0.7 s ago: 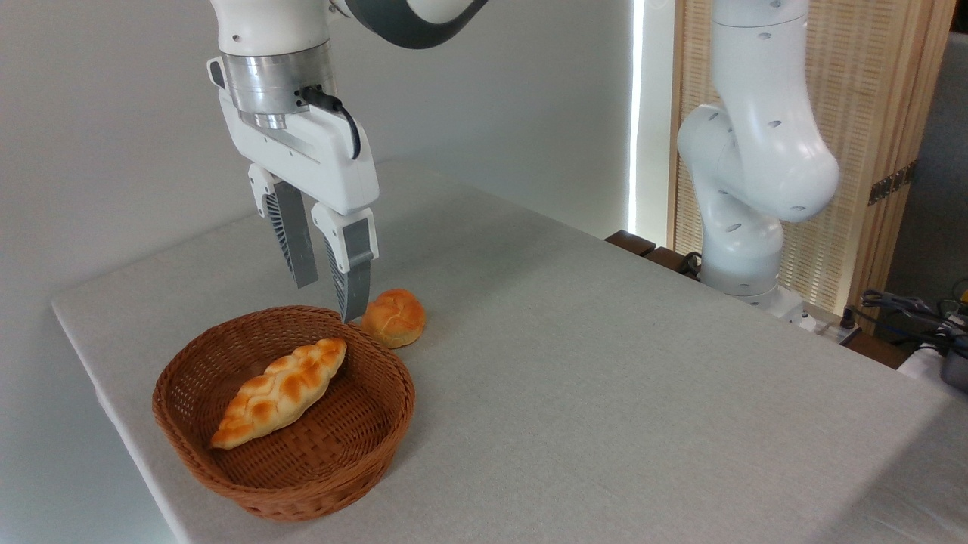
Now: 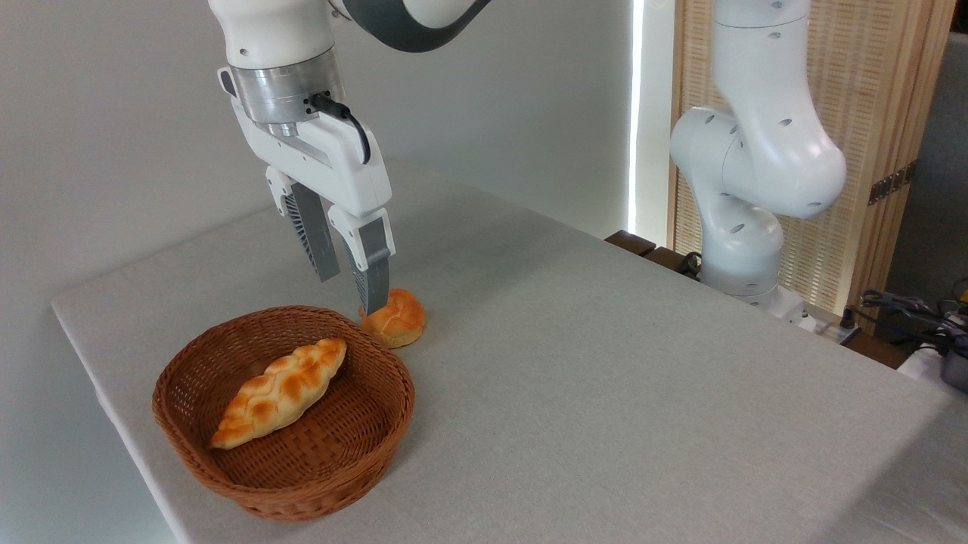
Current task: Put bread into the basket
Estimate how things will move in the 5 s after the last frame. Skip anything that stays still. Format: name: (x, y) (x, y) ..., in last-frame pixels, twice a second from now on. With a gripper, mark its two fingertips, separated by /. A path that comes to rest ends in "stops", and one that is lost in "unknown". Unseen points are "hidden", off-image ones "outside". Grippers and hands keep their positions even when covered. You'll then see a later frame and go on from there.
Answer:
round bread roll: (393, 319) (393, 319) (393, 319) (393, 319) (393, 319) (394, 318) (390, 301) (357, 292) (292, 332) (286, 350) (283, 354)
white robot gripper with gray fingers: (328, 278)/(372, 311) (362, 278)/(397, 311) (375, 283)/(406, 316) (375, 291)/(405, 323) (375, 299)/(404, 331) (378, 303)/(403, 329) (379, 288)/(397, 306) (347, 275)/(366, 296) (281, 307)/(304, 337) (278, 319)/(308, 356) (276, 293)/(313, 332)

